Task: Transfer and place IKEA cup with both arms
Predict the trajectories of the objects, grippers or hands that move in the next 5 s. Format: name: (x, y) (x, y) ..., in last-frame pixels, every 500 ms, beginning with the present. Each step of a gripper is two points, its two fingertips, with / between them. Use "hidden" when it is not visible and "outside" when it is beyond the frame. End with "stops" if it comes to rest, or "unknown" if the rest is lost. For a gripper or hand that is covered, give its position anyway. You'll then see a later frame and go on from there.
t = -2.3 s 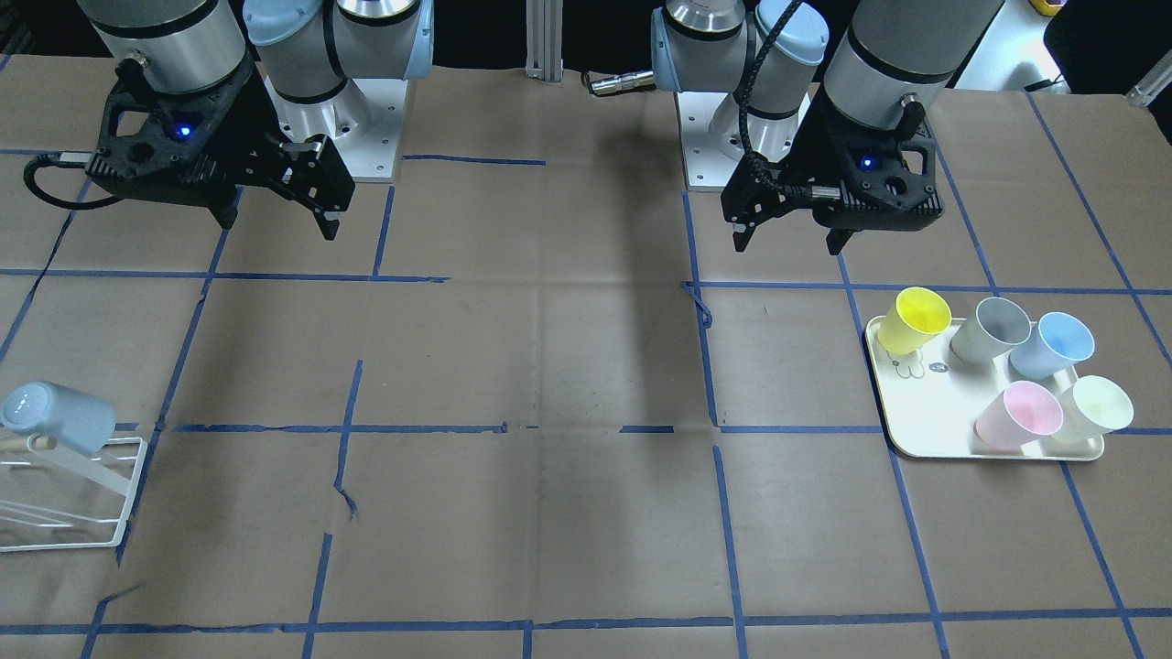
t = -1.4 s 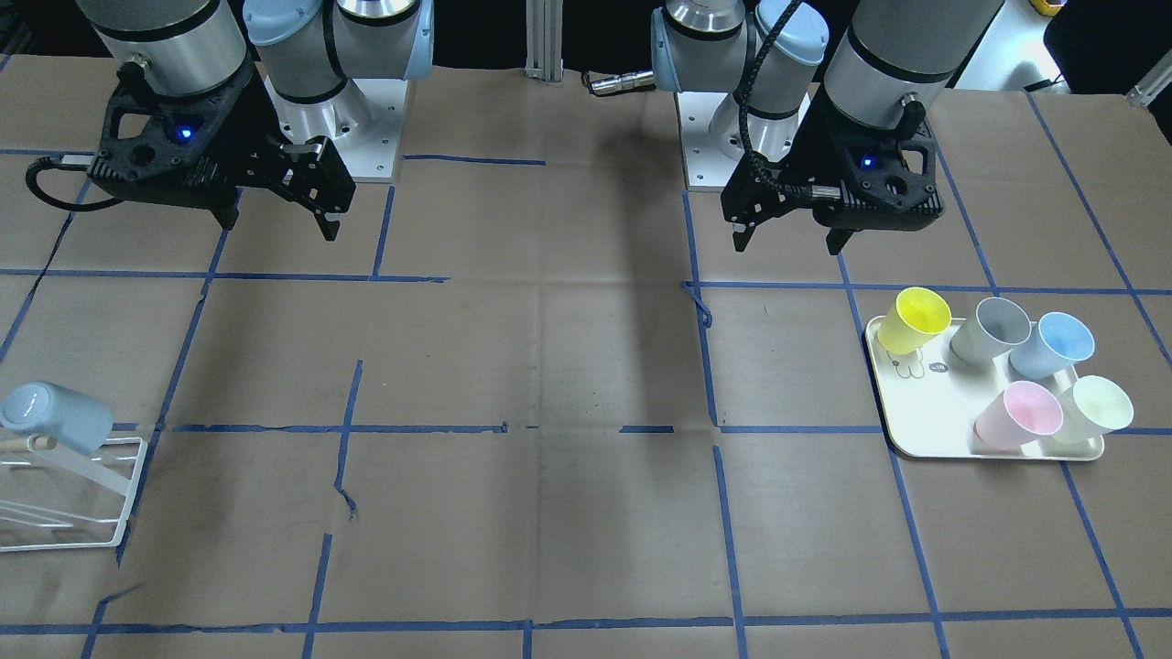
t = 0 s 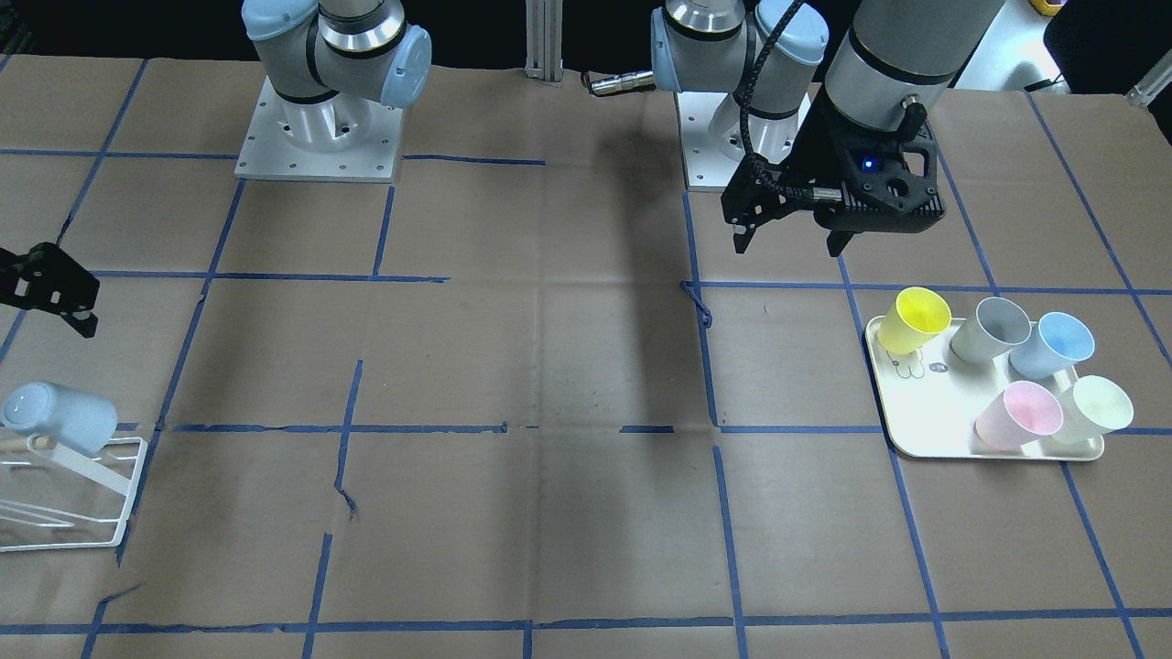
light blue cup: (59, 416) (59, 416) (59, 416) (58, 416) (54, 416) (43, 405) (24, 380) (30, 346) (123, 290) (309, 241) (476, 201)
robot's left gripper: (827, 250)/(743, 246) (828, 250)/(743, 246) (829, 249)/(744, 245) (829, 249)/(744, 245) (829, 248)/(744, 245) (828, 248)/(743, 245) (829, 250)/(744, 247) (829, 250)/(744, 247) (827, 252)/(742, 242) (801, 253)/(727, 226) (757, 256)/(712, 209)
robot's right gripper: (95, 328)/outside (60, 374)/outside (72, 389)/outside (92, 395)/(6, 404) (84, 404)/(7, 411) (74, 404)/(14, 409) (47, 384)/outside (26, 315)/outside (141, 261)/(92, 278) (315, 209)/(294, 236) (480, 172)/(472, 200)

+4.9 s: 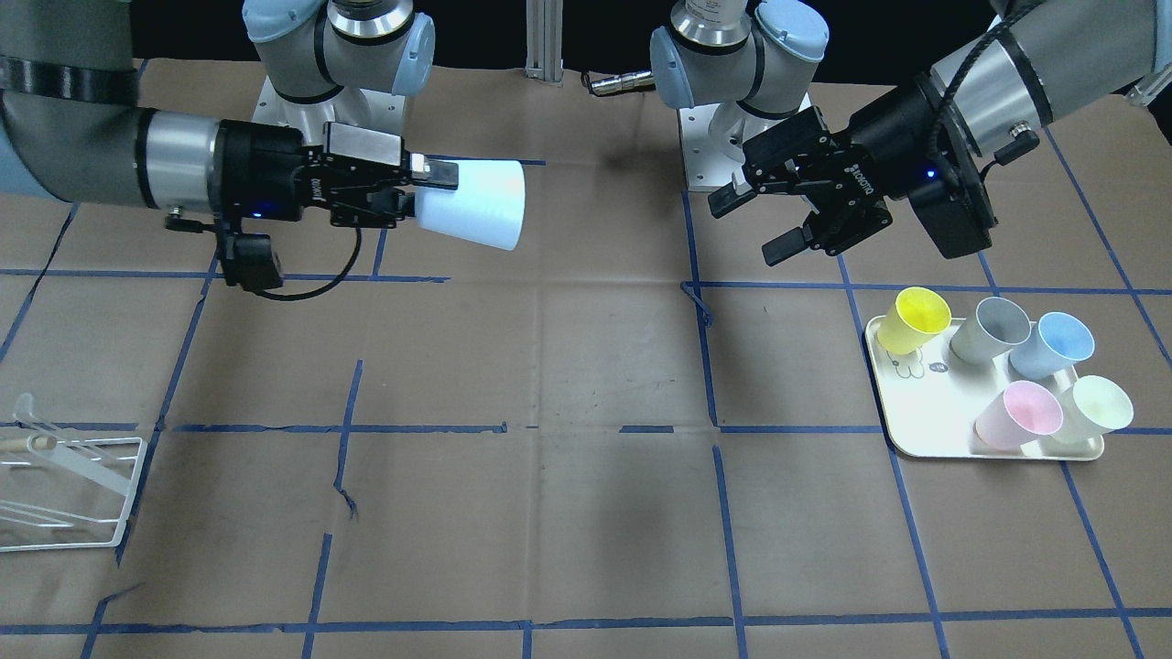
light blue cup: (471, 201) (518, 196) (565, 190) (604, 185) (604, 185) (607, 186) (614, 189) (621, 189) (654, 197) (772, 248) (857, 300)
robot's left gripper: (761, 255)/(712, 211) (710, 244)/(703, 182) (682, 214)/(694, 154) (665, 202)/(669, 148) (638, 186)/(631, 129) (634, 182)/(625, 151) (629, 170)/(626, 160) (631, 161)/(630, 159) (646, 160)/(646, 159) (739, 223)/(737, 223) (868, 286)/(865, 285)
robot's right gripper: (462, 176)/(453, 204) (570, 154)/(566, 184) (586, 156)/(586, 189) (585, 158)/(586, 191) (585, 159)/(585, 191) (584, 159)/(585, 192) (578, 158)/(579, 195) (554, 160)/(558, 206) (491, 183)/(473, 231) (416, 226)/(358, 258) (347, 238)/(261, 247)

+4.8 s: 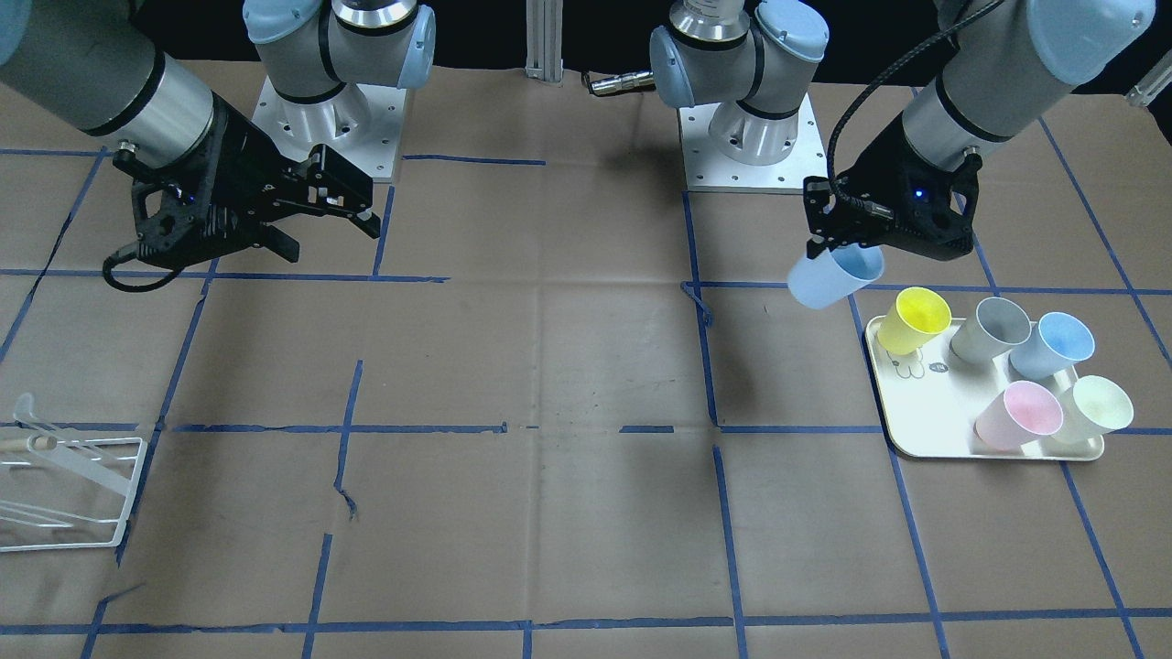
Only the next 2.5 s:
light blue cup: (835, 275) (881, 329) (927, 384) stops
robot's left gripper: (810, 254)/(808, 253) (908, 329)/(905, 328) (922, 378)/(920, 377) (920, 384)/(904, 380) (956, 367)/(894, 351) (921, 304)/(840, 288)
robot's right gripper: (375, 231)/(302, 252) (325, 249)/(230, 249) (317, 252)/(221, 247) (325, 253)/(230, 249) stops

